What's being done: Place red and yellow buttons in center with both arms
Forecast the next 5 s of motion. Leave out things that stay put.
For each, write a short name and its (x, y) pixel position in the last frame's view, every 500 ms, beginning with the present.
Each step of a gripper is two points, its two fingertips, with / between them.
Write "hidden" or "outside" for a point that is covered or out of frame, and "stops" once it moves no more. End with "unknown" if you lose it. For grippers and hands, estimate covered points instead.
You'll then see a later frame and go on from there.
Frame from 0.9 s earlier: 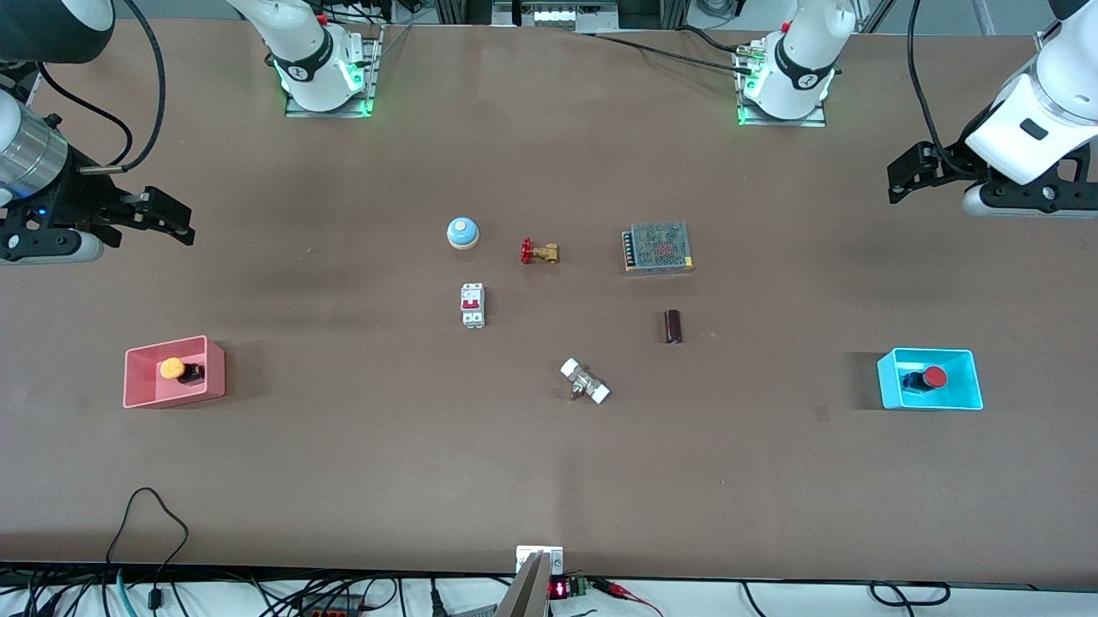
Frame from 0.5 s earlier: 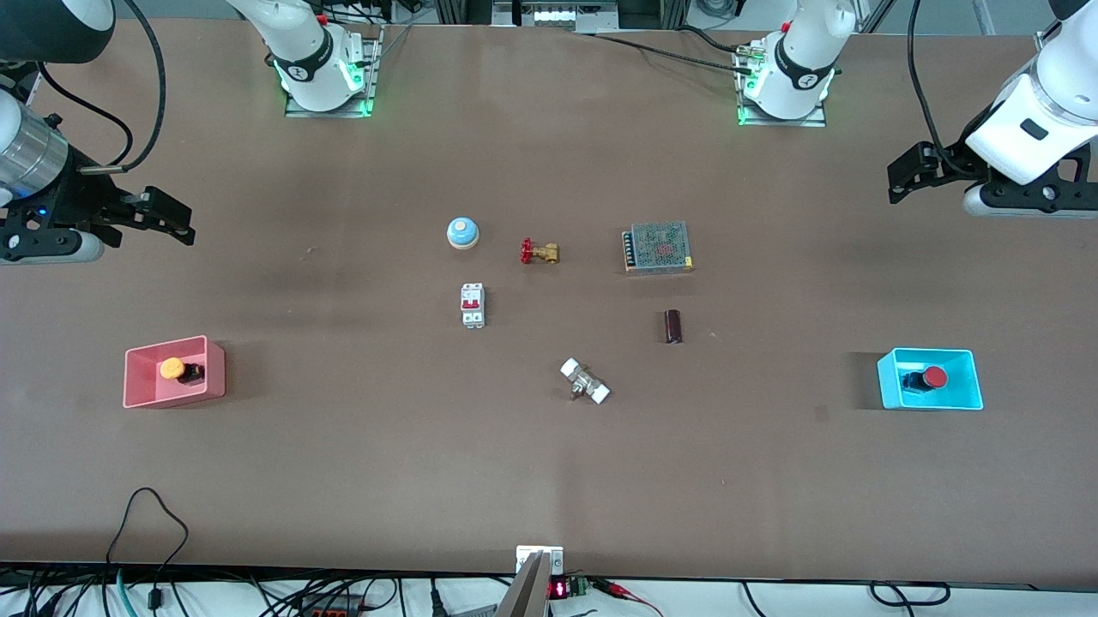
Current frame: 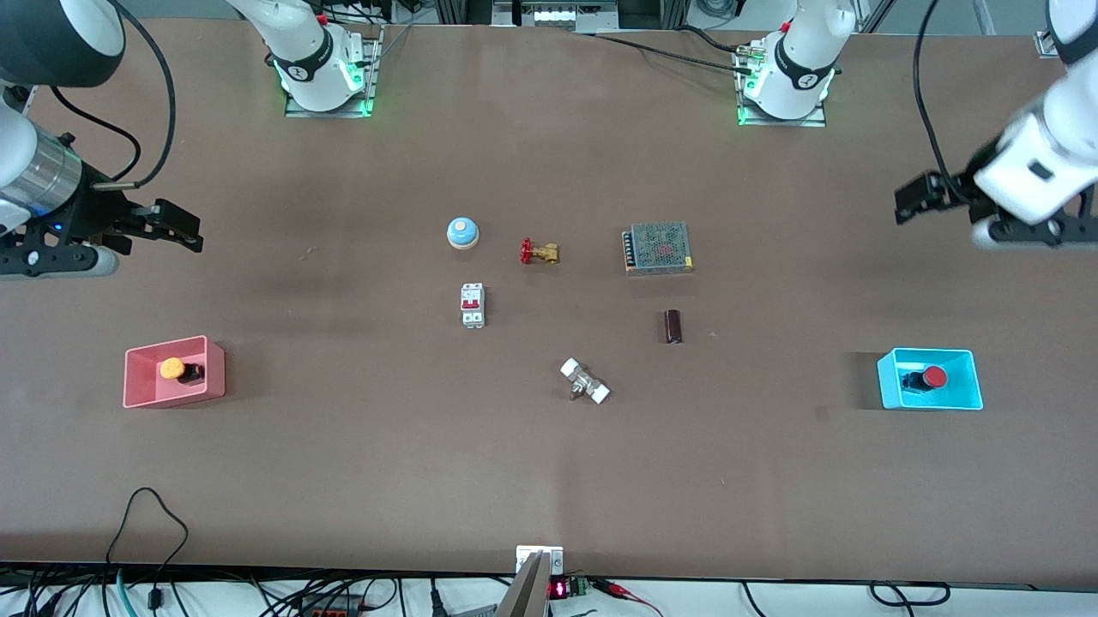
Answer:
yellow push button: (180, 370) (180, 370) (180, 370) (180, 370) (180, 370) (180, 370) (180, 370) (180, 370) (180, 370) (153, 347) (229, 313)
red push button: (926, 379) (926, 379) (926, 379) (926, 379) (926, 379) (926, 379) (931, 378) (942, 376) (952, 365) (881, 346) (821, 340)
robot's left gripper: (899, 220)/(966, 220) (949, 316)/(1009, 311) (936, 375)/(990, 372) (910, 385)/(959, 383) (913, 383)/(962, 382) (908, 381)/(951, 380) (912, 383)/(936, 382) (916, 385)/(937, 385) (949, 370)/(974, 370) (875, 347)/(898, 348) (811, 340)/(832, 338)
robot's right gripper: (131, 249)/(197, 246) (121, 285)/(181, 277) (112, 344)/(169, 334) (114, 373)/(167, 362) (127, 377)/(178, 366) (141, 380)/(190, 369) (149, 380)/(192, 371) (162, 380)/(190, 373) (168, 379)/(187, 375) (145, 359)/(165, 354) (199, 321)/(221, 318)

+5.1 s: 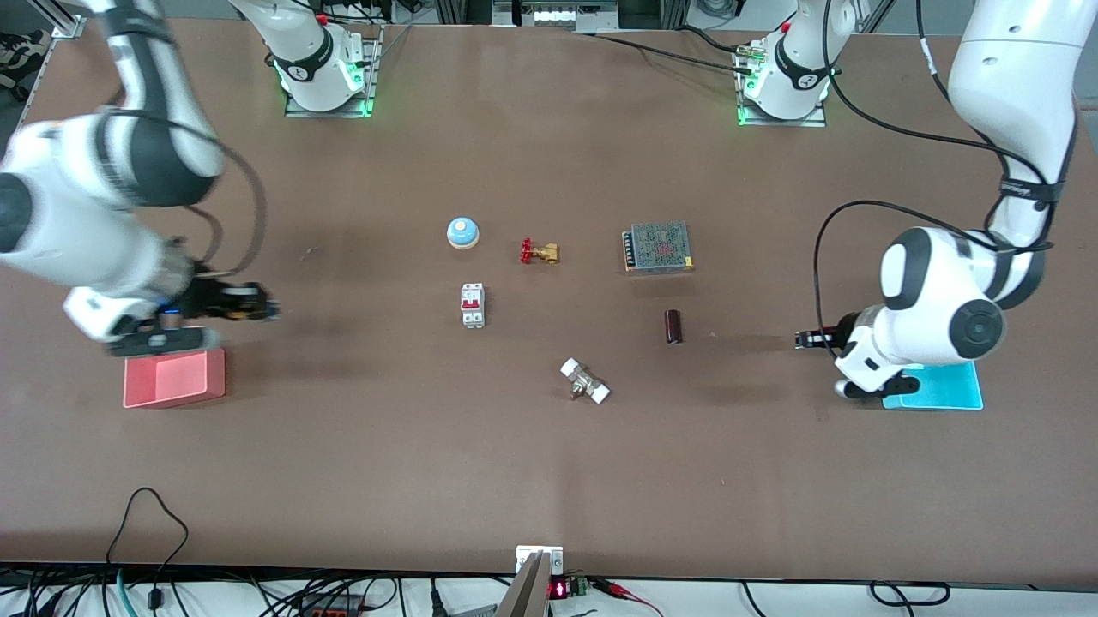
yellow push button: (252, 305) (314, 309) (352, 314) (371, 321) (377, 327) stops
robot's left gripper: (803, 339)/(824, 338) (787, 338)/(806, 336) (780, 337)/(810, 333) (779, 340)/(822, 334) (824, 327)/(875, 321) (883, 288)/(945, 290) (898, 233)/(966, 238) (910, 210)/(980, 217) (918, 202)/(988, 210) stops
robot's right gripper: (235, 317)/(256, 314) (316, 319)/(336, 317) (348, 325)/(367, 323) (358, 332)/(376, 330) (363, 334)/(382, 332) (358, 335)/(386, 332) (321, 344)/(371, 340) (244, 305)/(301, 304) (99, 266)/(165, 262) (94, 250)/(161, 246) (111, 244)/(174, 242)

